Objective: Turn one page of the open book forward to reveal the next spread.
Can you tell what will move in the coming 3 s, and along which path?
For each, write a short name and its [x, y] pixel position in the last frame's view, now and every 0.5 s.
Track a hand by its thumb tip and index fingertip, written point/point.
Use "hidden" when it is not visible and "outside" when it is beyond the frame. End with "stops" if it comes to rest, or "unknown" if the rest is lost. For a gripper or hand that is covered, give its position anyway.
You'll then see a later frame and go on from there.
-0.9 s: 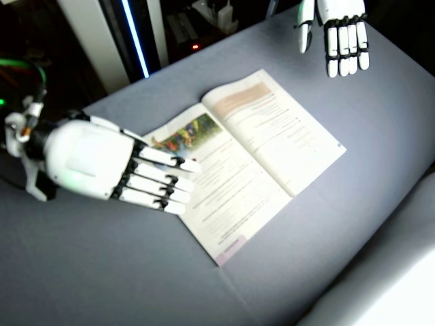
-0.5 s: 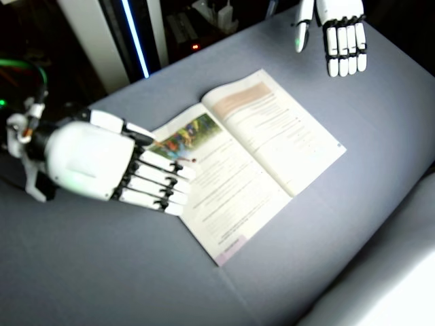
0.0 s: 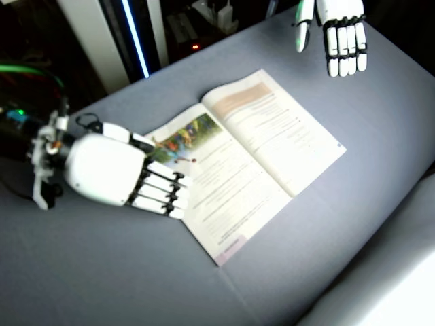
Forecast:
printed book page: [209, 178] [215, 175] [245, 153] [271, 135] [278, 132] [277, 128] [273, 130]
left robot hand: [155, 146]/[192, 182] [160, 146]/[191, 182] [195, 121]/[230, 152] [228, 97]/[261, 119] [247, 73]/[265, 73] [244, 34]/[261, 29] [236, 29]/[257, 27]
right robot hand: [300, 51]/[334, 75] [300, 53]/[333, 77] [300, 50]/[336, 75] [304, 46]/[343, 71] [317, 38]/[362, 60] stops

